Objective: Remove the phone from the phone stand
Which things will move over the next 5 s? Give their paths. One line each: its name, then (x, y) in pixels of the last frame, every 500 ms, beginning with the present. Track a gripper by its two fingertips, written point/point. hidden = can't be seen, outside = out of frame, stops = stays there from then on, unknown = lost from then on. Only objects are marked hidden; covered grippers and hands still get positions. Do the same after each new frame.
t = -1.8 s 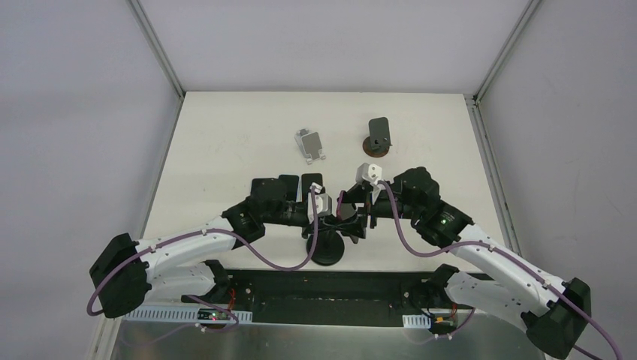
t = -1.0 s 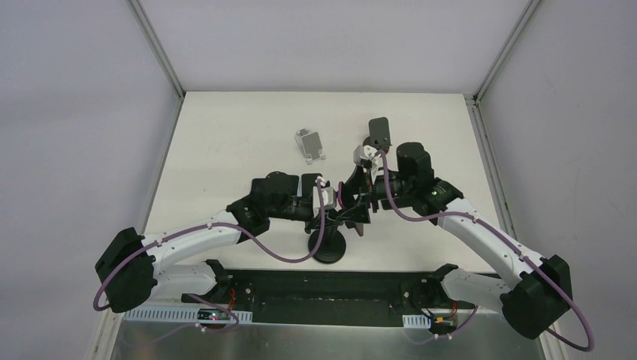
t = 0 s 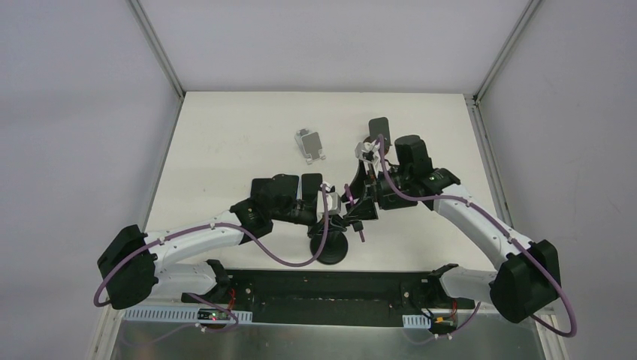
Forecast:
purple-edged phone: (354, 213) (358, 226) (361, 236) (363, 245) (364, 247) (368, 246) (370, 238) (367, 232) (365, 233) (362, 226) (359, 218)
black round-base clamp phone stand: (334, 235) (334, 247) (336, 256) (336, 263) (335, 260) (329, 239) (320, 207) (296, 166) (274, 135) stops
robot's left gripper: (349, 231)/(349, 232) (350, 244)/(350, 245) (350, 256)/(349, 257) (349, 260)/(348, 261) (348, 254)/(347, 255) (347, 248)/(347, 250) (330, 192)/(330, 193) (290, 119)/(291, 120) (280, 110)/(281, 111) (267, 113)/(284, 122) (248, 113)/(275, 123)
robot's right gripper: (344, 215)/(342, 199) (350, 230)/(347, 210) (354, 244)/(349, 222) (356, 253)/(350, 230) (354, 259)/(348, 234) (361, 271)/(352, 244) (355, 243)/(360, 220) (350, 214)/(368, 208) (350, 220)/(371, 217) (348, 219)/(369, 216) (346, 206)/(369, 205)

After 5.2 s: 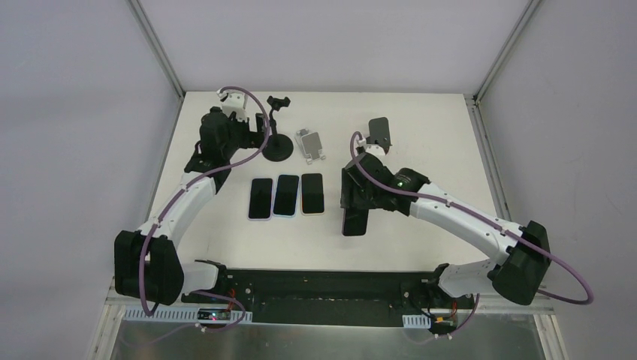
purple-edged phone: (355, 214) (354, 205) (356, 195) (350, 189) (345, 191) (341, 195) stops
robot's left gripper: (238, 123)/(266, 128) (225, 142)/(255, 141) (219, 146)/(251, 146) (216, 146)/(248, 148) (215, 146)/(247, 148) (215, 146)/(247, 148) (215, 147)/(247, 148) (215, 146)/(247, 148) (214, 147)/(246, 149) (213, 157)/(245, 156) (210, 174)/(242, 172)
robot's right gripper: (343, 201)/(367, 201) (345, 192)/(368, 195) (350, 180)/(372, 184) (340, 181)/(362, 183) (336, 184)/(356, 185) (331, 187)/(352, 187) (331, 187)/(352, 187) (332, 187)/(354, 186) (335, 186)/(359, 185) (333, 158)/(356, 169) (373, 146)/(399, 157)

